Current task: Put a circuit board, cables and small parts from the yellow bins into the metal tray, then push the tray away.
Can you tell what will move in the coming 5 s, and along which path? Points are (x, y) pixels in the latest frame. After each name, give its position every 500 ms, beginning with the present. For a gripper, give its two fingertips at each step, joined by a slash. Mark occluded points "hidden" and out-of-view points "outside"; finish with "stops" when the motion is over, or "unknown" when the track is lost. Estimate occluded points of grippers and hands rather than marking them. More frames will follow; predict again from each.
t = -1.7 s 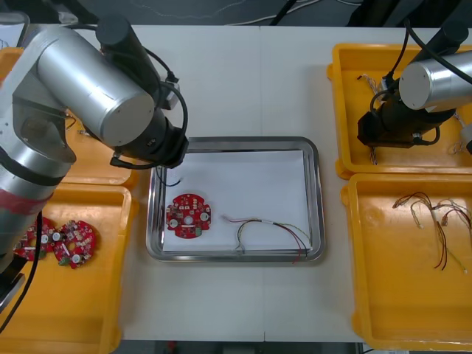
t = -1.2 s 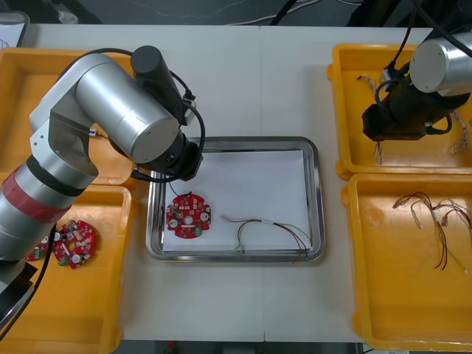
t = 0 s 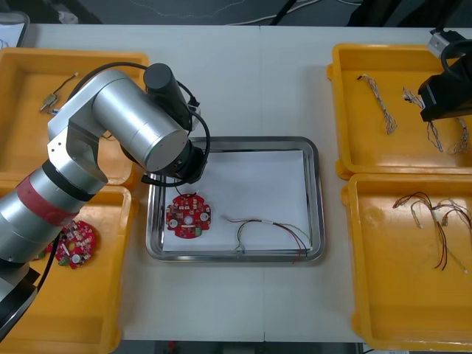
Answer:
black-and-white twisted cable bundle: (425, 117) (422, 113) (420, 109) (414, 111) (405, 116) (397, 122) (356, 135) (316, 147) (281, 160) (270, 174) (263, 180)
robot's left gripper: (187, 171)/(181, 169) (188, 171)/(182, 169) (189, 172)/(183, 171) (197, 174)/(176, 168) (196, 177)/(174, 171) (190, 157)/(166, 153) (135, 125)/(109, 123) (90, 107)/(64, 111) (60, 107)/(33, 112) (60, 92)/(40, 108) (76, 102)/(59, 120)
robot's right gripper: (424, 119)/(425, 119) (427, 110)/(428, 109) (422, 105)/(422, 105) (418, 121)/(419, 121) (402, 127)/(402, 127) (398, 126)/(398, 126) (369, 140)/(370, 140) (327, 159)/(328, 158) (280, 166)/(280, 165) (272, 175)/(272, 174) (263, 180)/(263, 180)

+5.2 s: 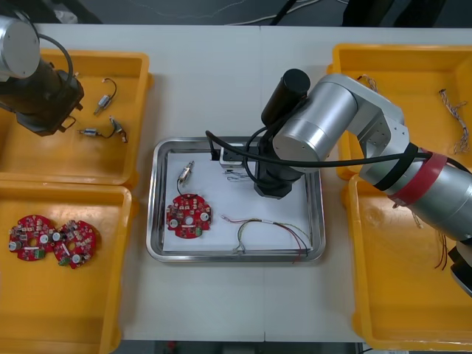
small silver solenoid with wire: (94, 133) (94, 133) (94, 133) (94, 133) (94, 133) (93, 134) (92, 136) (91, 136) (89, 133) (84, 121) (82, 111)
robot's left gripper: (78, 109)/(64, 128) (84, 119)/(72, 138) (96, 122)/(84, 140) (91, 119)/(79, 137) (93, 122)/(81, 140) (98, 124)/(86, 142) (96, 131)/(89, 143) (94, 134)/(91, 140) (90, 132)/(86, 138) (84, 124)/(78, 130) (89, 106)/(81, 110)
robot's right gripper: (261, 181)/(261, 175) (267, 189)/(268, 170) (292, 163)/(299, 145) (314, 133)/(332, 122) (355, 128)/(377, 124) (405, 131)/(429, 131) (435, 155)/(459, 157) (448, 173)/outside (456, 181)/outside stops

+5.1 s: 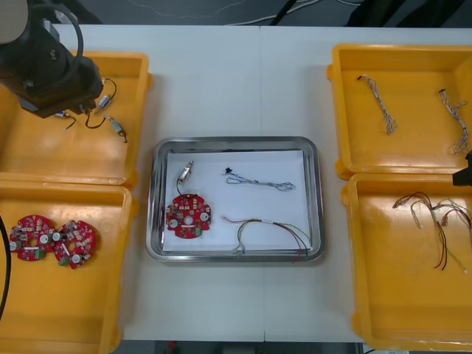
small silver solenoid with wire: (83, 110) (113, 126) (144, 156) (169, 182) (190, 185) (203, 180) stops
robot's left gripper: (92, 106)/(83, 110) (118, 120)/(109, 120) (150, 152)/(142, 151) (180, 179)/(172, 177) (196, 187)/(188, 184) (209, 178)/(201, 175) (207, 174)/(200, 172) (208, 177)/(201, 175) (208, 179)/(201, 177) (216, 181)/(194, 174) (216, 179)/(193, 173)

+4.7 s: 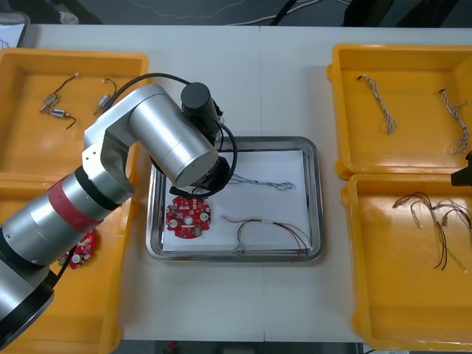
robot's left gripper: (216, 181)/(195, 174) (210, 170)/(187, 165) (155, 152)/(129, 148) (88, 145)/(60, 145) (59, 161)/(31, 163) (47, 163)/(19, 165) stops
robot's right gripper: (453, 182)/outside (453, 182)/outside (453, 182)/outside (454, 182)/outside (421, 193)/(449, 192) (372, 200)/(395, 191) (341, 225)/(359, 207) (307, 237)/(320, 212) (257, 248)/(263, 222) (243, 259)/(246, 234) (242, 267)/(243, 241)

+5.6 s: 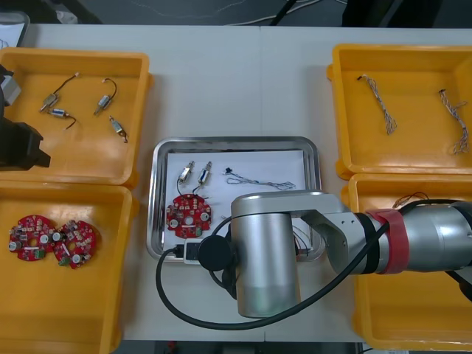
metal tray: (236, 199) (236, 200) (236, 200) (239, 192) (242, 181) (245, 165) (243, 146) (242, 129) (242, 114) (240, 97) (240, 85)
red circuit board: (189, 216) (189, 217) (189, 217) (192, 208) (196, 197) (199, 181) (197, 162) (197, 146) (198, 131) (197, 113) (198, 101)
multicoloured wire harness: (268, 231) (268, 232) (268, 232) (270, 223) (274, 212) (276, 196) (274, 175) (272, 157) (271, 141) hidden hidden
small silver solenoid with wire: (185, 175) (185, 175) (186, 176) (189, 168) (193, 157) (196, 142) (194, 126) (193, 111) (195, 98) (195, 80) (195, 69)
small silver solenoid with wire: (204, 177) (204, 178) (204, 178) (208, 170) (212, 159) (214, 145) (212, 128) (211, 113) (212, 99) (212, 83) (211, 71)
black-and-white twisted cable bundle: (260, 181) (260, 182) (260, 183) (263, 175) (266, 165) (268, 151) (265, 133) (263, 117) (263, 103) (262, 88) (261, 75)
robot's right gripper: (242, 268)/(242, 242) (239, 271)/(240, 245) (240, 266)/(241, 255) (240, 261)/(241, 253) (245, 247)/(246, 240) (250, 222)/(250, 215) (246, 201)/(247, 195) (245, 181)/(246, 175) (245, 166)/(246, 160) (241, 146)/(242, 141) (241, 128)/(241, 123)

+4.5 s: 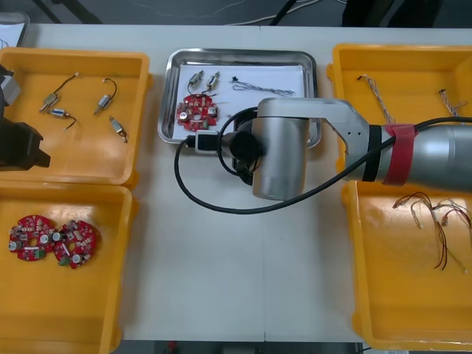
metal tray: (240, 97) (240, 85) (240, 72) stops
red circuit board: (197, 113) (198, 101) (199, 88) stops
small silver solenoid with wire: (195, 80) (195, 69) (195, 58) stops
small silver solenoid with wire: (212, 83) (211, 71) (211, 59) stops
black-and-white twisted cable bundle: (262, 88) (261, 75) (260, 63) stops
robot's right gripper: (241, 146)/(242, 141) (241, 128)/(241, 123) (244, 117)/(244, 112) (245, 119)/(245, 114) (251, 130)/(251, 109) (254, 144)/(254, 120) (265, 161)/(267, 135) (281, 154)/(291, 129) (335, 156)/(353, 137) (386, 154)/(409, 140) (436, 155)/(465, 149)

